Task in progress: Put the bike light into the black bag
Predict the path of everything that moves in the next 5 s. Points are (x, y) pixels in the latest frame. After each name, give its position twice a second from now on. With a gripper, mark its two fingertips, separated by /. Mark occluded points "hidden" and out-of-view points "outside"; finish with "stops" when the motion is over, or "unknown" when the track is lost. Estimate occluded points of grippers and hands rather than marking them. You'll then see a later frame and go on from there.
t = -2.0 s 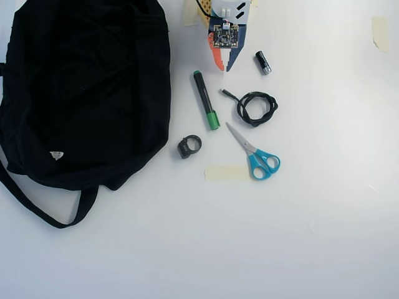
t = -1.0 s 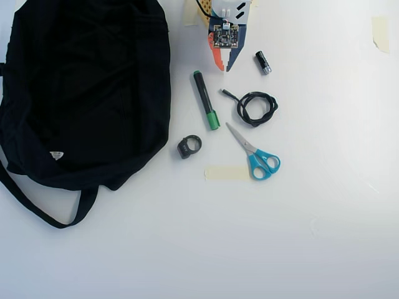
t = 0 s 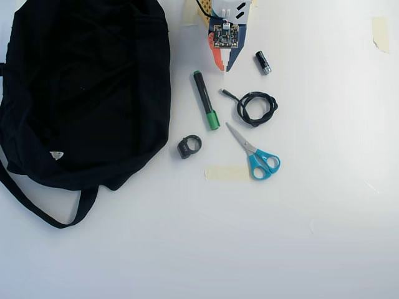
gripper: (227, 67)/(227, 67) (230, 81)/(230, 81) (255, 112)/(255, 112) (254, 183)/(254, 183) (245, 192)/(245, 192) (240, 190)/(240, 190) (228, 167)/(228, 167) (211, 142)/(211, 142) (187, 141)/(187, 141) (185, 148)/(183, 151) (208, 153)/(197, 165)

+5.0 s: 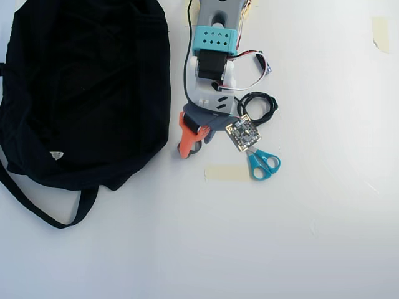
black bike light with strap: (190, 146) (190, 146) (190, 146) (190, 146) (191, 146) (193, 144) (197, 144) (210, 144) (223, 133) (217, 101) (170, 62)
gripper: (208, 153)/(197, 165) (209, 147)/(194, 165) (204, 145)/(186, 165) (198, 149)/(179, 169) (196, 150)/(177, 169) (195, 151)/(179, 168) (194, 151)/(191, 154) (208, 154)/(205, 157) (226, 142)/(222, 145) (216, 112)/(211, 115) (162, 76)/(156, 76)

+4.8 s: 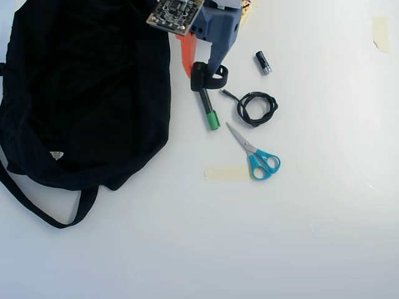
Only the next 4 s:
black bike light with strap: (208, 77) (112, 41) (101, 57) (95, 67) stops
gripper: (202, 92)/(197, 93) (103, 54)/(96, 52) (81, 61)/(77, 59) (136, 103)/(115, 102) (224, 86)/(223, 86) (235, 74)/(235, 74) (236, 68)/(236, 68) stops

